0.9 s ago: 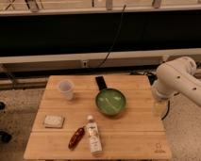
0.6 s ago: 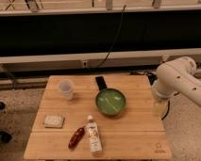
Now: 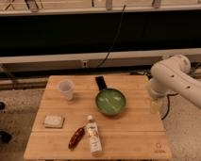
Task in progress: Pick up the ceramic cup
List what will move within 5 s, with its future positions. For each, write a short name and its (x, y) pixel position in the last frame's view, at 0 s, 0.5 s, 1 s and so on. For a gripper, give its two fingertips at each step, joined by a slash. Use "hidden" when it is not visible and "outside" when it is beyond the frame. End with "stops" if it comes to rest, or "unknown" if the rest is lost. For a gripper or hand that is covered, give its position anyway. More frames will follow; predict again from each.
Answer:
robot's right gripper: (151, 113)/(145, 90) (140, 106)/(131, 85) (130, 99)/(119, 80) (119, 95)/(107, 77) (110, 93)/(96, 76) (103, 92)/(88, 76) (98, 89)/(82, 75) (94, 87)/(77, 75) (88, 87)/(71, 76) (84, 90)/(67, 80) (83, 94)/(65, 85)

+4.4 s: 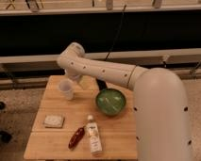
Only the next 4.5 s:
translucent white cup: (66, 89) (66, 89) (66, 89) (66, 89) (66, 89) (66, 89) (66, 89) (67, 89) (68, 88) (67, 84)
robot's right gripper: (84, 90)/(67, 79) (83, 94)/(65, 84) (82, 96)/(65, 87) (82, 96)/(65, 88) (82, 97)/(65, 88) (81, 97)/(64, 89) (81, 98)/(64, 90) (77, 97)/(68, 92) (74, 94)/(72, 93) (73, 90)/(72, 89)

